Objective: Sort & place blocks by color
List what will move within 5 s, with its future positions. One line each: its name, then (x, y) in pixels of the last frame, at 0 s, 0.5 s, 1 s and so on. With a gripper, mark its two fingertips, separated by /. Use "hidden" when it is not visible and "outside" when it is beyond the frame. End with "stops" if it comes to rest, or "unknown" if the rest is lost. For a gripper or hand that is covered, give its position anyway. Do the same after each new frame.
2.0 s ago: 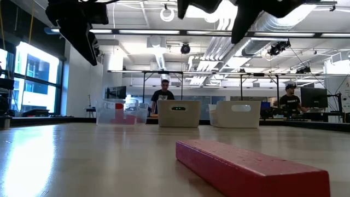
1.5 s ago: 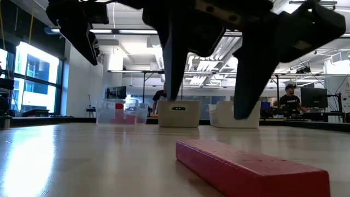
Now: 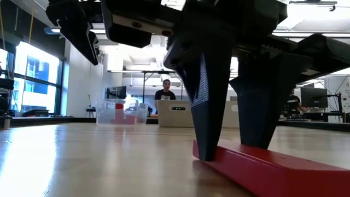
red rectangular block: (269, 173) (203, 123) (151, 78) (154, 58) (152, 57) (149, 52) (145, 48) (143, 45) (140, 44) (139, 35) (139, 31)
robot's left gripper: (97, 64)/(93, 61) (95, 64)/(91, 59) (93, 62)/(87, 55) (106, 64)/(106, 59) (121, 59)/(125, 53) (128, 53)/(134, 47) (137, 52)/(143, 46) (138, 49)/(144, 42) (138, 46)/(144, 42) (130, 36)/(136, 31) (130, 36)/(136, 30)
robot's right gripper: (230, 173)/(254, 174) (159, 123)/(179, 127) (130, 69)/(143, 75) (147, 56)/(155, 59) (146, 53)/(152, 56) (145, 44)/(149, 47) (141, 42)/(146, 45) (137, 37)/(141, 41) (135, 36)/(140, 40) (137, 27)/(141, 31) (136, 24)/(140, 28)

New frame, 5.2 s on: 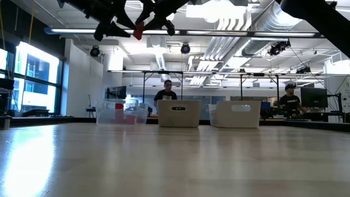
red rectangular block: (138, 31) (136, 29) (134, 28) (130, 31) (123, 46) (126, 74) (123, 95) (119, 112) (116, 121) stops
robot's left gripper: (131, 36)/(136, 30) (134, 38)/(140, 32) (138, 33)/(140, 31) (134, 39)/(135, 38) (124, 52)/(126, 52) (127, 81)/(128, 81) (126, 100)/(128, 100) (126, 102)/(131, 101) (140, 73)/(144, 68) (123, 53)/(125, 45) (106, 46)/(104, 36)
robot's right gripper: (136, 23)/(140, 27) (132, 17)/(136, 21) (132, 18)/(136, 23) (133, 20)/(137, 23) (141, 28)/(145, 31) (159, 27)/(162, 29) (164, 32)/(167, 34) (164, 32)/(167, 34) (159, 28)/(163, 31) (149, 16)/(153, 20) outside/(141, 2)

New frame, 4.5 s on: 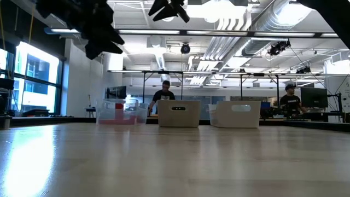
robot's left gripper: (123, 53)/(125, 45) (106, 46)/(104, 36) (92, 43)/(86, 33) (84, 43)/(76, 32) (86, 39)/(78, 28) (90, 47)/(84, 37) (91, 53)/(86, 43) stops
robot's right gripper: (149, 16)/(153, 20) outside/(141, 2) outside outside outside outside outside outside outside (271, 17)/(269, 23) (278, 27)/(274, 34)

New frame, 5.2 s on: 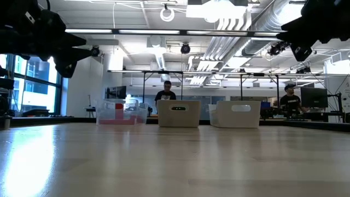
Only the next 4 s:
robot's right gripper: (280, 30)/(276, 37) (280, 44)/(275, 51) (279, 46)/(274, 52) (279, 50)/(274, 56) stops

